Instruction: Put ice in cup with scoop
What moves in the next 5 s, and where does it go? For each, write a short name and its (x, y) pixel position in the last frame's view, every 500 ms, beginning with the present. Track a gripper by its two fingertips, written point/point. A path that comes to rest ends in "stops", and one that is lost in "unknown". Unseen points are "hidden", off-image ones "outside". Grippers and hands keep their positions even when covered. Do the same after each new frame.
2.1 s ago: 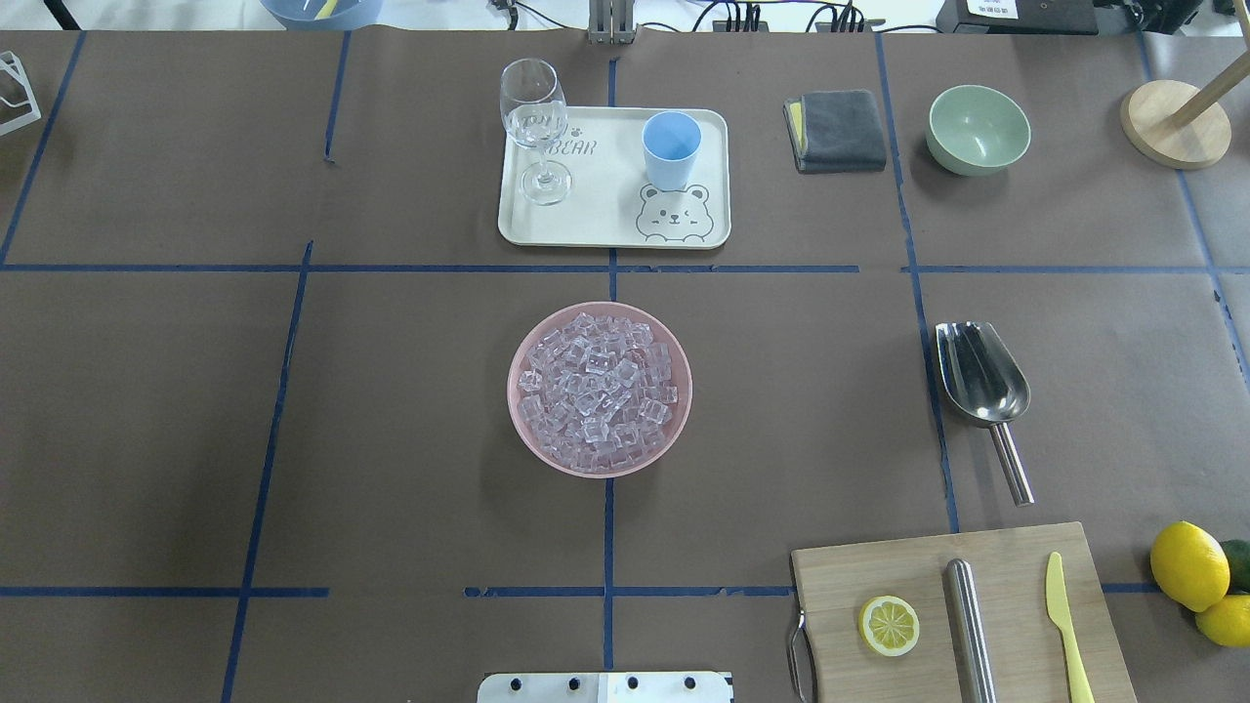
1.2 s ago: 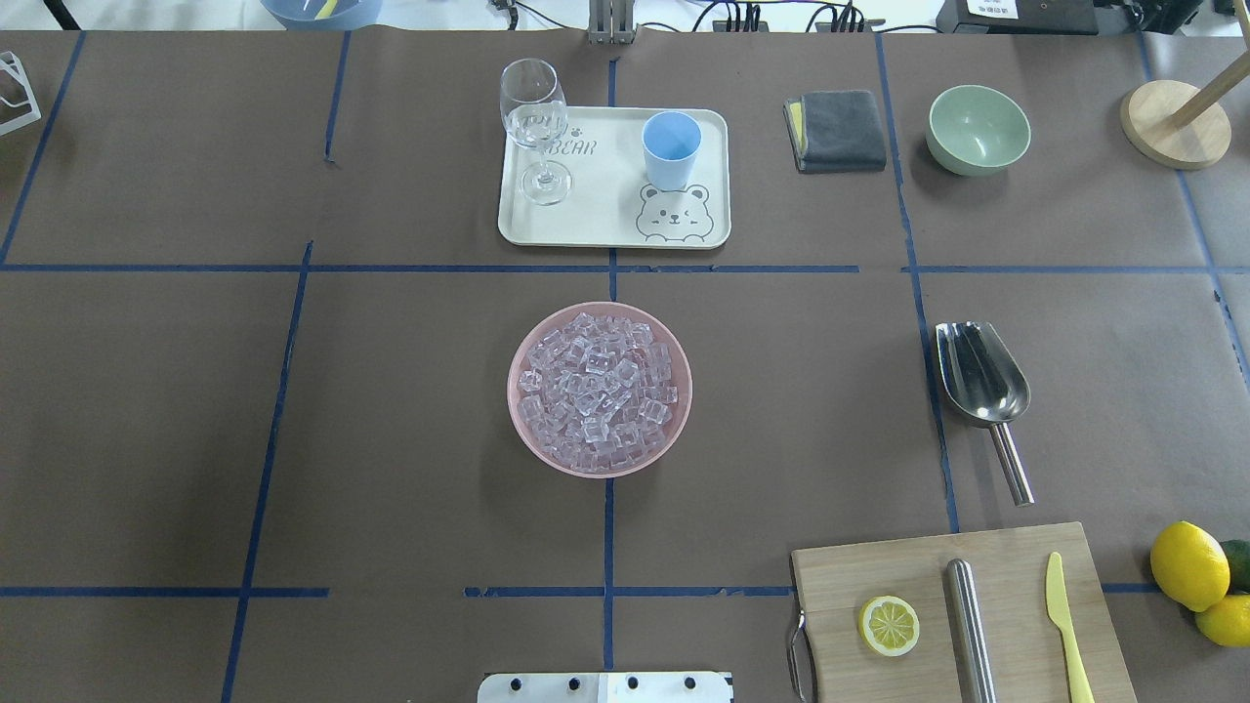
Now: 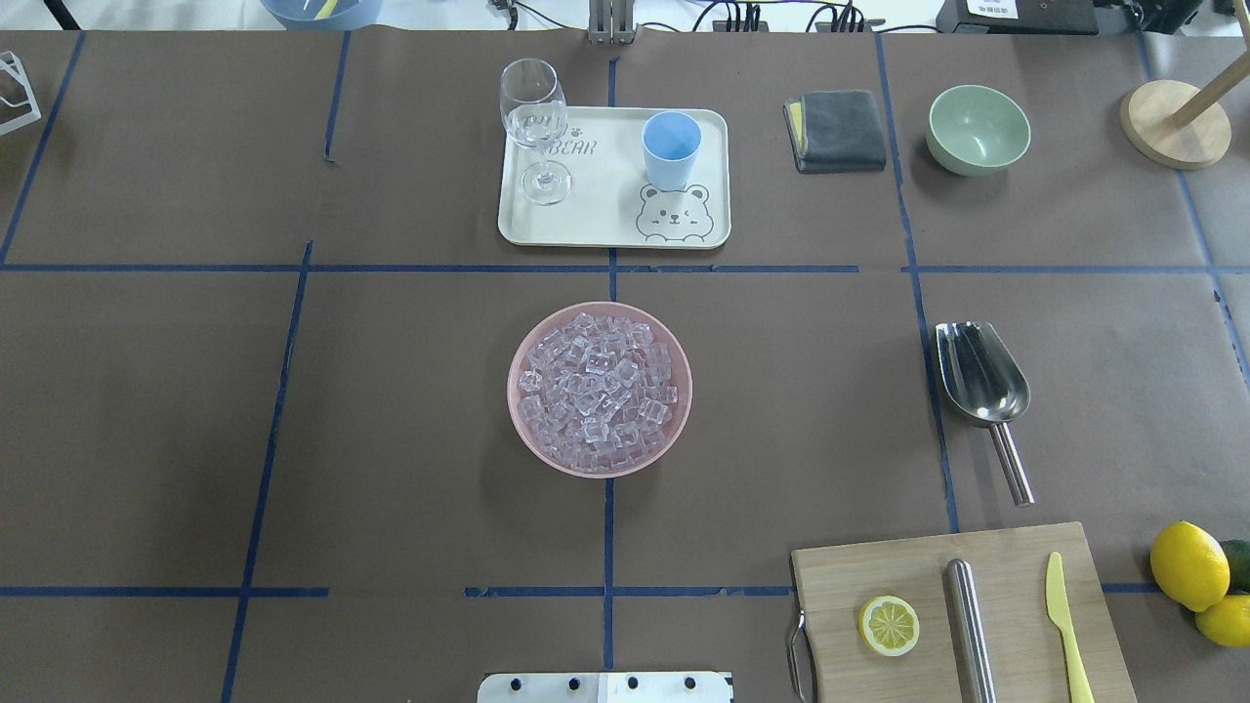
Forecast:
robot's left gripper: outside outside outside/(19, 230) (219, 239)/(221, 306) (378, 317)/(372, 385) (460, 353)/(452, 422) (495, 365)/(488, 434) (515, 371)/(510, 440) (522, 366)/(520, 435) stops
robot's right gripper: outside outside outside outside outside outside outside outside outside (1223, 321)/outside (1104, 375)/(1173, 375)

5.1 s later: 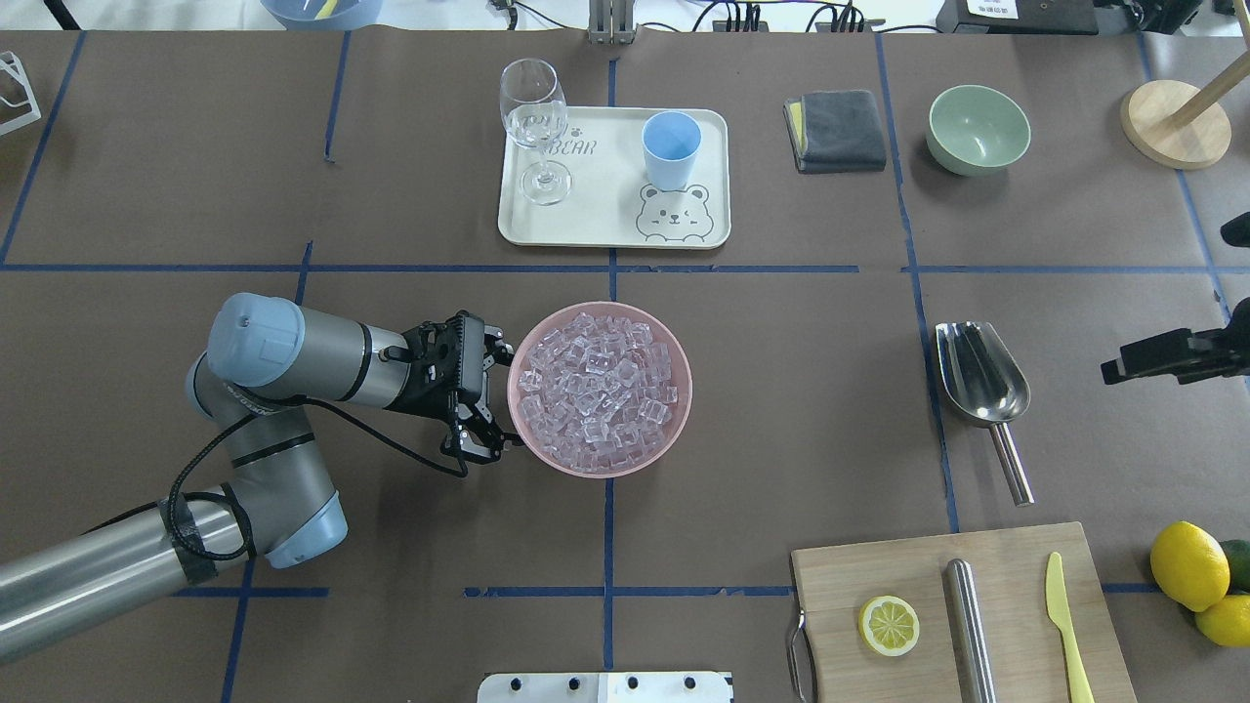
metal ice scoop: (986, 394) (986, 394) (986, 394) (986, 394) (997, 377) (985, 353) (949, 338) (905, 344) (874, 344) (803, 333) (752, 349)
robot's right gripper: (1076, 392)/(1147, 392) (997, 457)/(1071, 452) (981, 484)/(1056, 484) (977, 498)/(1043, 496) (1004, 491)/(1021, 491) (1012, 454)/(1029, 452) (981, 451)/(997, 446) (981, 446)/(992, 433) (973, 429)/(982, 413) (915, 416)/(925, 399) (875, 414)/(886, 394)

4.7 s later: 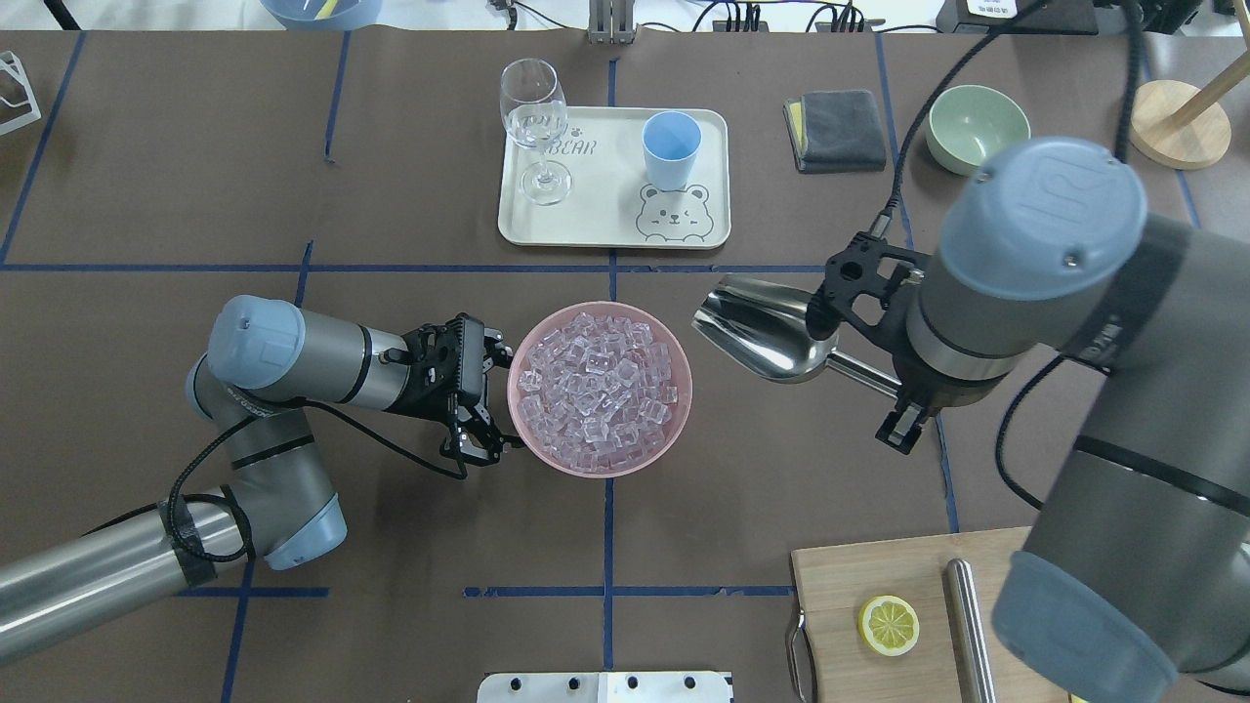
metal ice scoop: (783, 338) (730, 357) hidden hidden hidden hidden hidden hidden hidden (625, 398) (623, 394)
pink bowl of ice cubes: (600, 389) (600, 389) (600, 389) (600, 389) (600, 389) (599, 389) (596, 388) (592, 387) (597, 366) (604, 362) (607, 363)
robot's right gripper: (898, 419)/(909, 401) (858, 416)/(869, 396) (822, 440)/(832, 419) (789, 453)/(799, 432) (788, 473)/(797, 452) (761, 461)/(769, 440) (742, 450)/(750, 431) (737, 447)/(745, 429) (729, 444)/(738, 427) (750, 452)/(758, 435) (752, 455)/(761, 438)

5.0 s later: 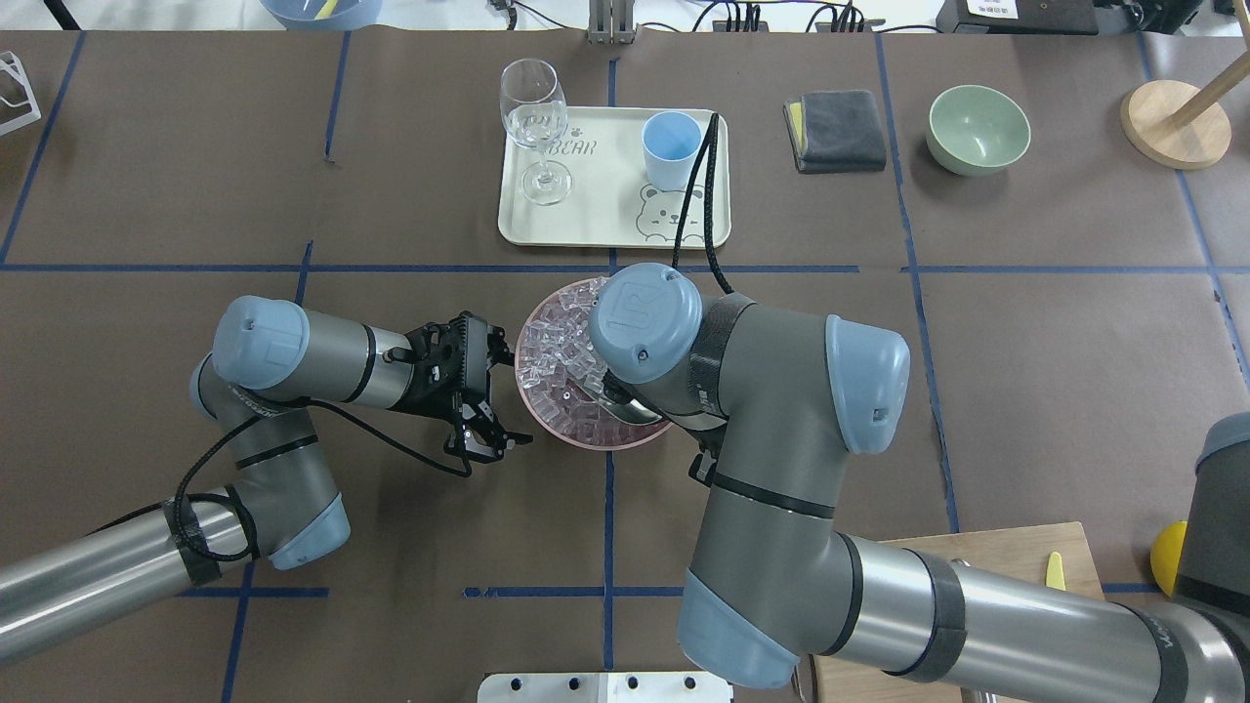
metal ice scoop: (623, 394) (622, 385) (622, 371) (623, 347) (645, 284) (678, 201) (710, 131) (736, 130) (738, 121) hidden hidden
robot's right gripper: (752, 455)/(761, 438) (745, 454)/(754, 437) (747, 453)/(757, 437) (747, 440)/(757, 423) (773, 390)/(785, 374) (781, 297)/(795, 285) (793, 234)/(808, 223) (824, 226)/(838, 215) (829, 214)/(843, 203) (835, 212)/(849, 200) (839, 206)/(852, 193)

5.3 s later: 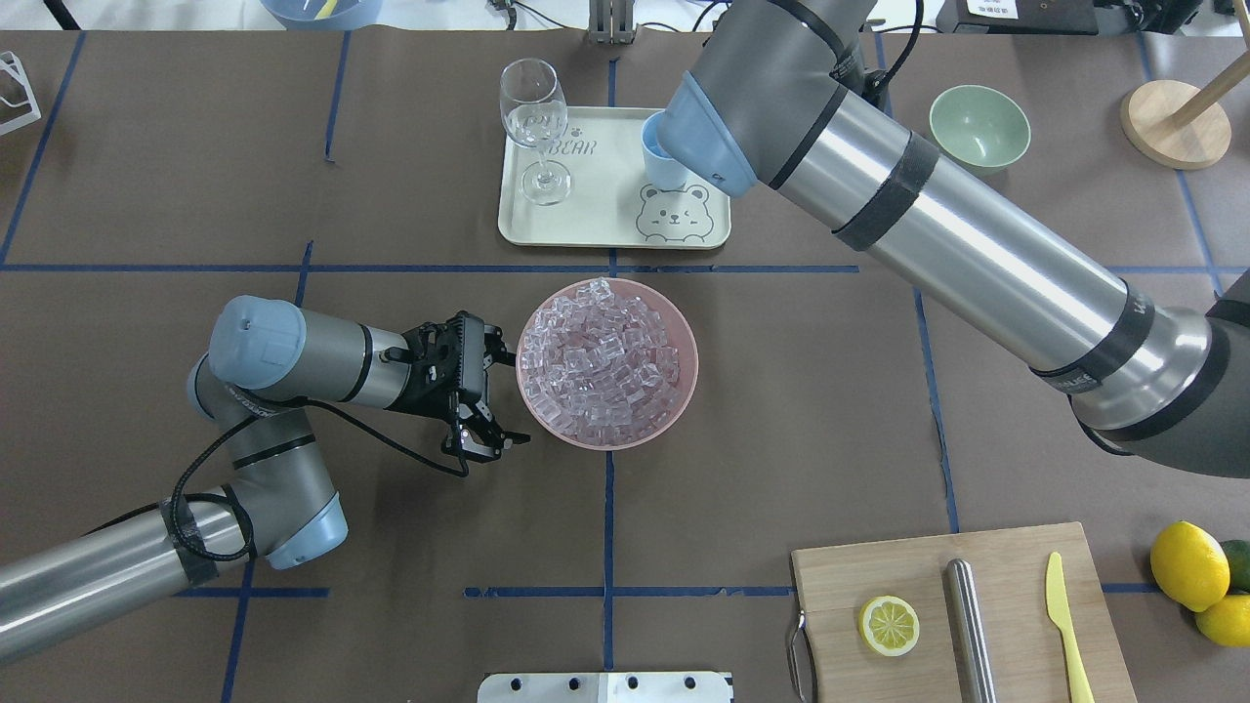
metal ice scoop: hidden hidden hidden hidden (789, 84) (910, 99) (1025, 214) (1047, 290) (1038, 337) (1012, 361) (1001, 369)
robot's right gripper: (842, 203)/(856, 190) (847, 197)/(860, 184) (847, 195)/(860, 182) (848, 181)/(864, 169) (860, 148)/(881, 141) (950, 217)/(973, 214) (1058, 338)/(1081, 337) (1075, 418)/(1096, 417) (1051, 459)/(1070, 459) (1013, 472)/(1030, 473) (1002, 481)/(1020, 482)

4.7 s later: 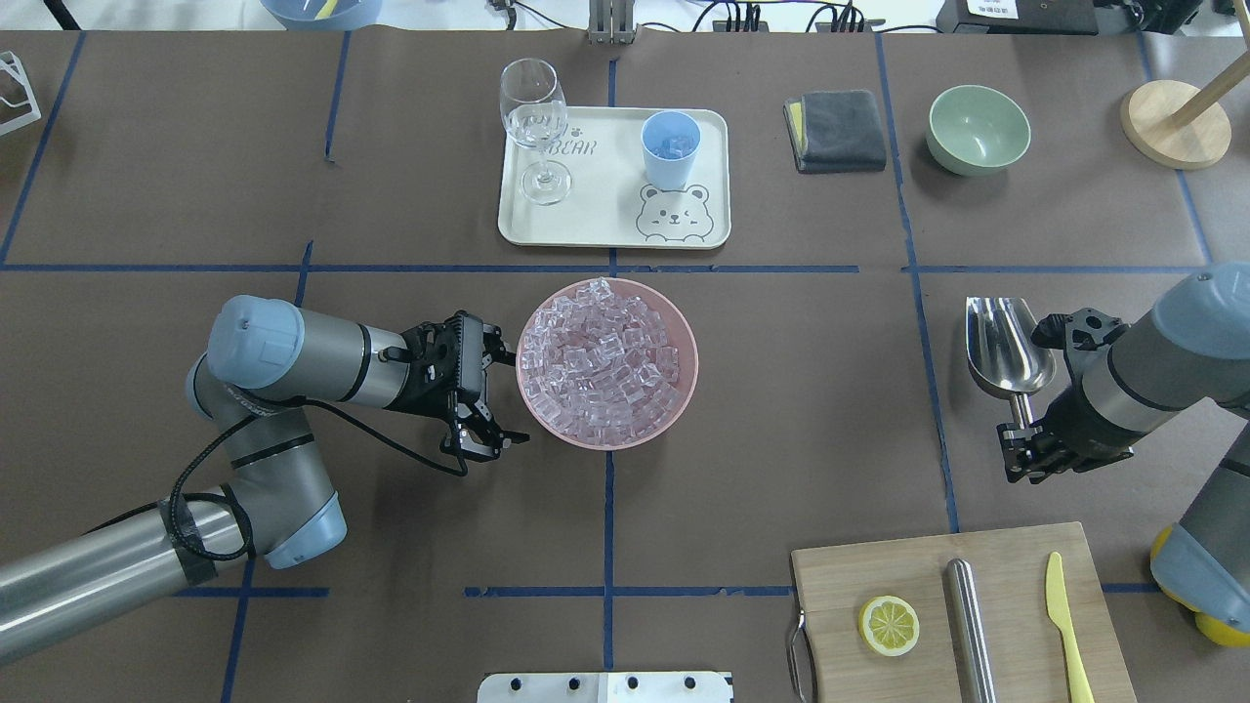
metal ice scoop: (1008, 365) (997, 372) (990, 379) stops
robot's left gripper: (525, 367)/(524, 436) (525, 367)/(524, 436) (524, 367)/(524, 436) (524, 367)/(524, 437) (524, 367)/(524, 436) (523, 363)/(523, 433) (519, 357)/(519, 426) (504, 329)/(507, 398) (453, 265)/(464, 332) (348, 174)/(370, 235) (159, 66)/(192, 130)
robot's right gripper: (1009, 475)/(1026, 476) (999, 484)/(1016, 485) (989, 492)/(1007, 493) (977, 490)/(1009, 491) (955, 469)/(1029, 472) (1007, 379)/(1082, 381) (1176, 343)/outside outside outside outside outside

